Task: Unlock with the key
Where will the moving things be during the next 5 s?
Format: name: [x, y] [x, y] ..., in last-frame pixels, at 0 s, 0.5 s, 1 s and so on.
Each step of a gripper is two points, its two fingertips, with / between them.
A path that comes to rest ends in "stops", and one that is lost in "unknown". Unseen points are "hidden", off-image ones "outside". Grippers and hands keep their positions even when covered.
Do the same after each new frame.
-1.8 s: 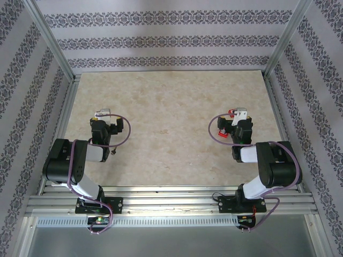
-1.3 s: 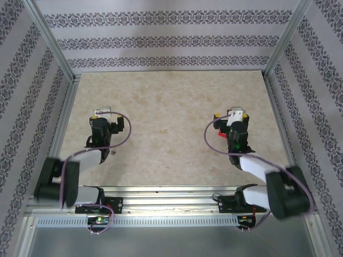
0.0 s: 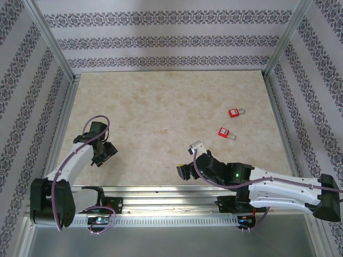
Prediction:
small metal key: hidden [114, 150] [117, 149] [127, 141] [140, 136] hidden [148, 141] [148, 141] [160, 132] [164, 128] [163, 128]
robot's left gripper: [103, 160]/[113, 153] [108, 155]/[114, 149] [112, 151]/[114, 150] [118, 140]/[118, 140] [135, 137]/[135, 137] [142, 141]/[142, 141] [144, 143]/[144, 143] [144, 143]/[144, 143] [135, 146]/[149, 142] [156, 136]/[165, 139] [160, 130]/[165, 132]
robot's right gripper: [180, 165]/[197, 156] [177, 172]/[193, 161] [176, 170]/[193, 159] [168, 153]/[184, 149] [149, 142]/[160, 142] [146, 143]/[153, 142] [146, 139]/[151, 139] [148, 140]/[149, 140] [158, 130]/[158, 130] [165, 125]/[165, 125] [164, 125]/[164, 125]

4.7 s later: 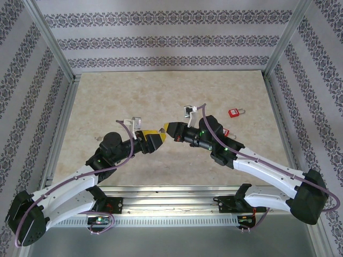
small metal key: [164, 128] [163, 127] [163, 128] [163, 128] [163, 132] [161, 137] [159, 139] [157, 139] [156, 140] stops
robot's left gripper: [157, 132]/[165, 135] [161, 131]/[165, 133] [161, 131]/[163, 132] [162, 132]/[162, 132] [160, 136]/[160, 136] [158, 141]/[158, 141] [157, 141]/[157, 141] [155, 142]/[155, 142] [154, 143]/[154, 143] [154, 144]/[154, 144] [152, 144]/[152, 144]
robot's right gripper: [165, 126]/[165, 126] [163, 125]/[163, 125] [164, 125]/[164, 125] [164, 125]/[164, 125] [177, 126]/[189, 128] [223, 134]/[238, 144] [217, 130]/[229, 142] [216, 123]/[228, 135] [217, 118]/[231, 126] [219, 122]/[232, 131] [215, 124]/[227, 135]

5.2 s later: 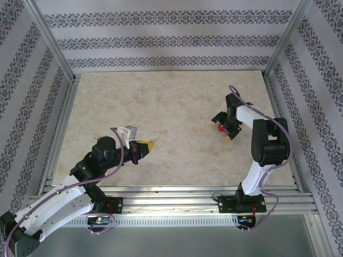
small metal key: [153, 141] [153, 142] [153, 143] [153, 143] [153, 143] [153, 143] [158, 143] [165, 143] [173, 141] [180, 131] [184, 124]
red padlock: [226, 127] [228, 128] [229, 129] [224, 131] [221, 132] [220, 132] [217, 124] [213, 110] [208, 100] [200, 103] [195, 105]
robot's left gripper: [152, 144]/[152, 144] [151, 146]/[151, 146] [151, 146]/[151, 146] [151, 147]/[151, 147] [151, 147]/[151, 147] [151, 147]/[151, 147] [151, 147]/[151, 147] [152, 147]/[152, 147] [175, 142]/[175, 142] [182, 133]/[182, 133] [181, 128]/[181, 128]
robot's right gripper: [216, 124]/[227, 135] [218, 125]/[228, 135] [222, 126]/[229, 132] [214, 133]/[225, 136] [214, 129]/[227, 134] [214, 131]/[225, 138] [216, 133]/[225, 138] [217, 131]/[221, 133] [198, 107]/[201, 109] [193, 109]/[195, 112] [189, 111]/[191, 114]

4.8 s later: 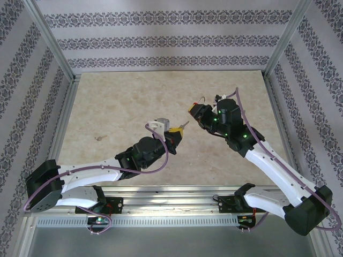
red padlock: [196, 105] [194, 106] [192, 107] [192, 107] [191, 108] [190, 110] [191, 112] [190, 117] [190, 119] [190, 122] [189, 124]
robot's right gripper: [190, 110]/[192, 113] [188, 112]/[190, 115] [186, 111]/[189, 114] [185, 112]/[188, 115] [184, 113]/[186, 116] [182, 114]/[184, 117] [184, 117]/[187, 120] [182, 121]/[185, 124] [182, 122]/[184, 126] stops

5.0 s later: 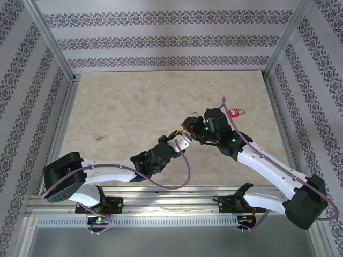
robot's left gripper: [181, 132]/[181, 132] [183, 133]/[183, 133] [174, 128]/[185, 141] [167, 142]/[178, 150] [174, 140]/[181, 142] [178, 137]/[182, 137] [180, 136]/[183, 136] [180, 135]/[183, 136] [178, 136]/[184, 139] [179, 135]/[187, 138] [179, 133]/[183, 134]

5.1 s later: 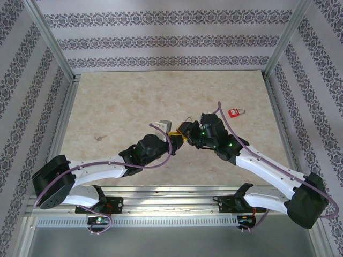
red padlock: [184, 127] [184, 127] [182, 129] [183, 131] [183, 133] [184, 134] stops
robot's left gripper: [179, 133]/[182, 135] [180, 134]/[182, 135] [177, 136]/[180, 137] [177, 138]/[179, 139] [177, 140]/[180, 141] [177, 140]/[180, 141] [179, 143]/[182, 144] [179, 143]/[181, 144] stops
robot's right gripper: [178, 129]/[180, 133] [177, 129]/[181, 136] [182, 129]/[191, 139] [186, 127]/[194, 136] [185, 124]/[191, 133] [187, 123]/[192, 132] [187, 126]/[191, 132] [190, 126]/[192, 130] [191, 127]/[193, 131] [192, 124]/[198, 132] [196, 131]/[200, 136]

